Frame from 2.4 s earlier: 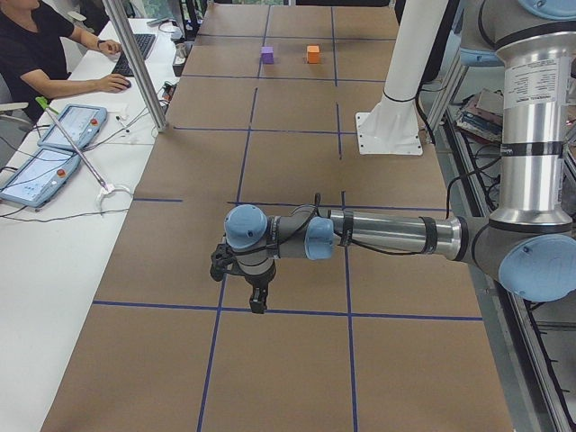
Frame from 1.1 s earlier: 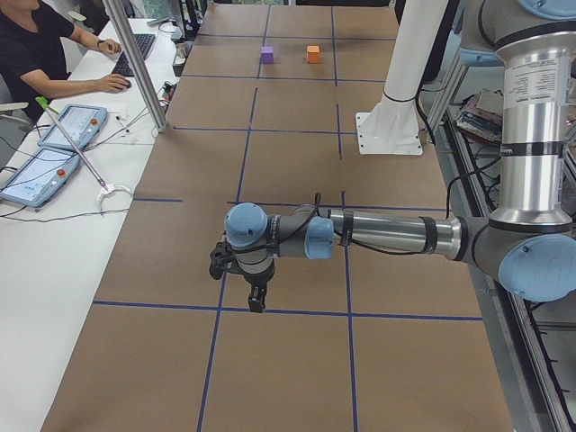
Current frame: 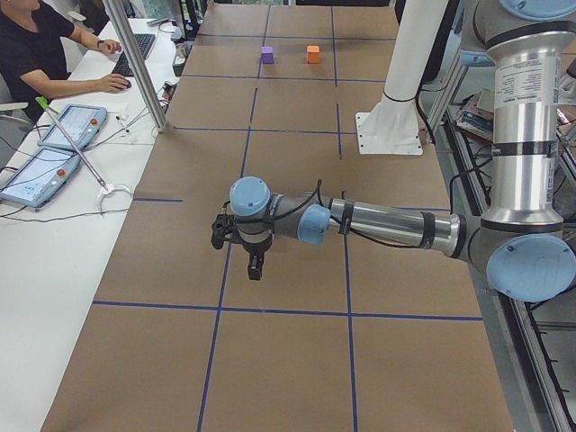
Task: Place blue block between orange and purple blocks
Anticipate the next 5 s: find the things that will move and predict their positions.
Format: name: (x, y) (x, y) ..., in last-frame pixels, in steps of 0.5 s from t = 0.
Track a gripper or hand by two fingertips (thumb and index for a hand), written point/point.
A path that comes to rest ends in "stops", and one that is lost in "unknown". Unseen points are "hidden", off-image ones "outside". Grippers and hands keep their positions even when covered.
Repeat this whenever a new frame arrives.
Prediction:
light blue block: hidden (265, 230) (265, 230) (265, 230) (265, 230) (265, 230) (271, 203) (279, 171) (282, 149) (281, 134) (282, 124)
robot's left gripper: (258, 275)/(263, 247) (261, 240)/(265, 216) (261, 233)/(265, 211) (261, 233)/(265, 212) (258, 237)/(262, 217) (260, 237)/(263, 218) (264, 216)/(265, 204) (275, 174)/(276, 165) (280, 144)/(282, 136) (277, 128)/(279, 120) (280, 123)/(282, 116)

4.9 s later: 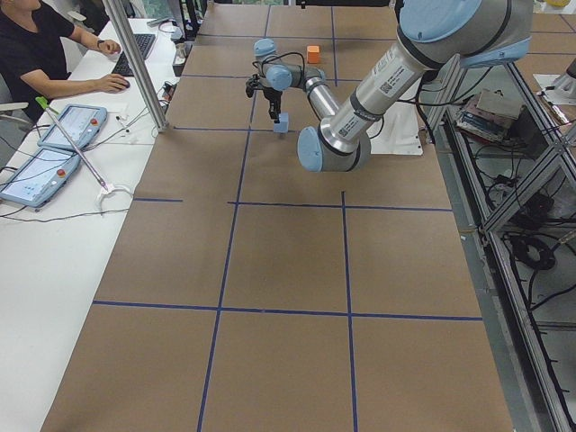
human hand on the left: (122, 77)/(131, 84) (122, 78)/(130, 84) (121, 78)/(130, 85) (118, 69)/(126, 73) (118, 65)/(126, 69) (119, 71)/(128, 76) (121, 78)/(130, 85) stops
robot's left gripper: (278, 123)/(280, 116) (284, 125)/(286, 118) (284, 127)/(286, 116) (277, 121)/(280, 107) (274, 142)/(277, 125) (279, 172)/(284, 154) (281, 182)/(284, 164) (281, 181)/(284, 163) (282, 180)/(285, 162) stops
robot's right gripper: (304, 7)/(301, 1) (304, 9)/(301, 4) (301, 11)/(297, 6) (290, 20)/(287, 15) (287, 53)/(286, 45) (292, 94)/(291, 83) (284, 115)/(284, 104) (283, 127)/(285, 115) (285, 130)/(286, 118) (283, 119)/(285, 111) (279, 84)/(281, 78)

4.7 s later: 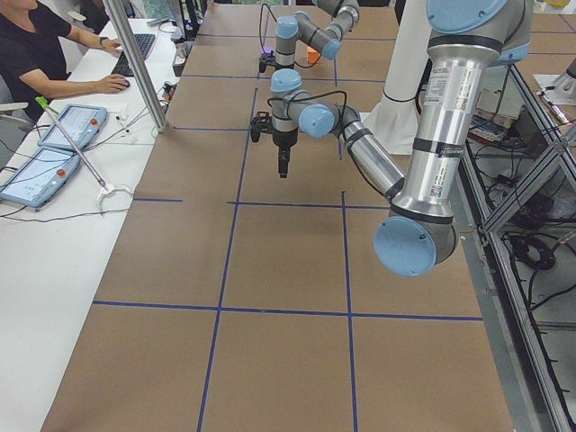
light blue block: hidden (278, 61) (281, 45) (285, 46) (288, 49) (290, 52) stops
robot's right gripper: (282, 105)/(283, 98) (277, 68)/(278, 62) (281, 46)/(282, 40) (287, 46)/(287, 39) (287, 50)/(287, 43) (290, 54)/(290, 47) stops

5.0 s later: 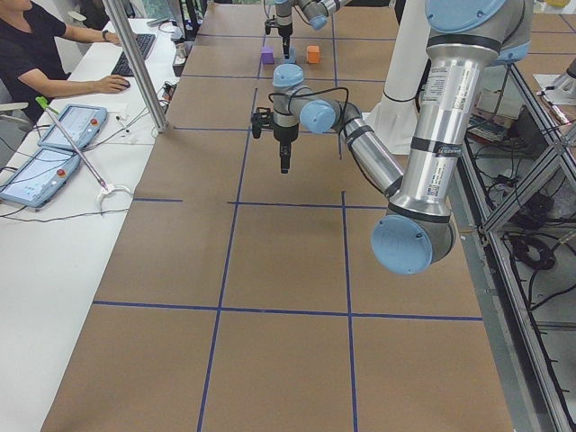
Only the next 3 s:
robot's left gripper: (285, 172)/(285, 154) (285, 171)/(285, 153) (285, 173)/(286, 154) (276, 191)/(281, 172) (254, 234)/(265, 211) (252, 281)/(263, 253) (261, 292)/(270, 262)
robot's right gripper: (288, 57)/(288, 50) (287, 57)/(288, 47) (286, 41)/(287, 31) (288, 20)/(288, 11) (297, 9)/(295, 1) (301, 9)/(299, 2) (302, 10)/(300, 3)

